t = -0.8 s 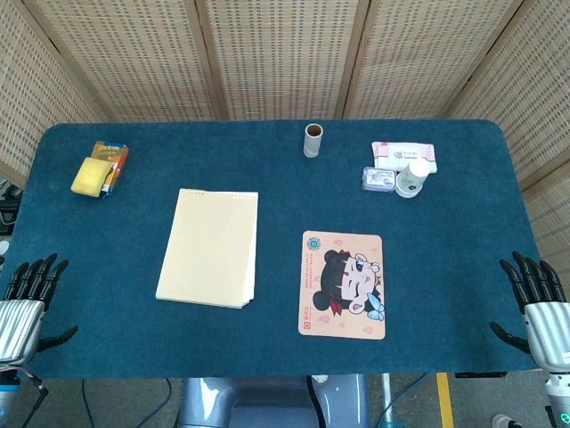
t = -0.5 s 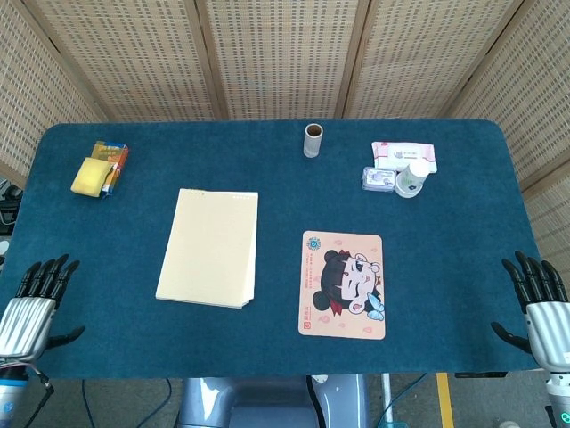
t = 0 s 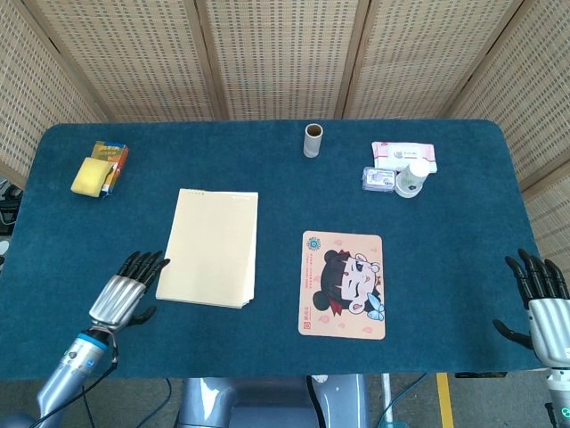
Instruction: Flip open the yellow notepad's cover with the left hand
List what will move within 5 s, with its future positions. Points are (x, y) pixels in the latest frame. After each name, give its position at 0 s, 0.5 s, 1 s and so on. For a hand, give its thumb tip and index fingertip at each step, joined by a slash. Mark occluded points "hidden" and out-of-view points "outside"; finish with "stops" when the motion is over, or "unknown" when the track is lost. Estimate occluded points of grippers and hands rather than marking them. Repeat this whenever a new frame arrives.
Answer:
yellow notepad: (211, 247) (211, 247) (211, 247) (212, 246) (216, 240) (217, 237) (218, 235) (221, 233) (219, 238) (219, 265) (219, 287)
left robot hand: (156, 307)/(170, 259) (169, 306)/(185, 260) (178, 304)/(193, 260) (178, 299)/(192, 257) (178, 289)/(191, 249) (178, 283)/(194, 236) (181, 278)/(200, 226) (188, 271)/(207, 222) (191, 266)/(202, 241) (181, 290)/(187, 281) (169, 288)/(174, 276)

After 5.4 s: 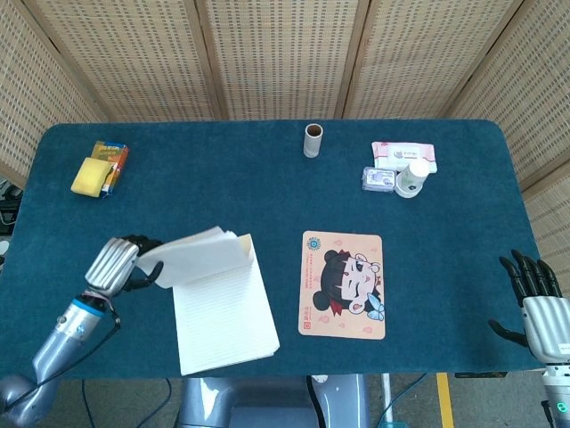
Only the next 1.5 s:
yellow notepad: (217, 295) (206, 261) (203, 252) (208, 257)
left robot hand: (162, 262)/(164, 245) (143, 196)/(136, 174) (143, 183)/(137, 148) (147, 199)/(139, 136)
right robot hand: (489, 321)/(500, 258) (496, 315)/(507, 253) stops

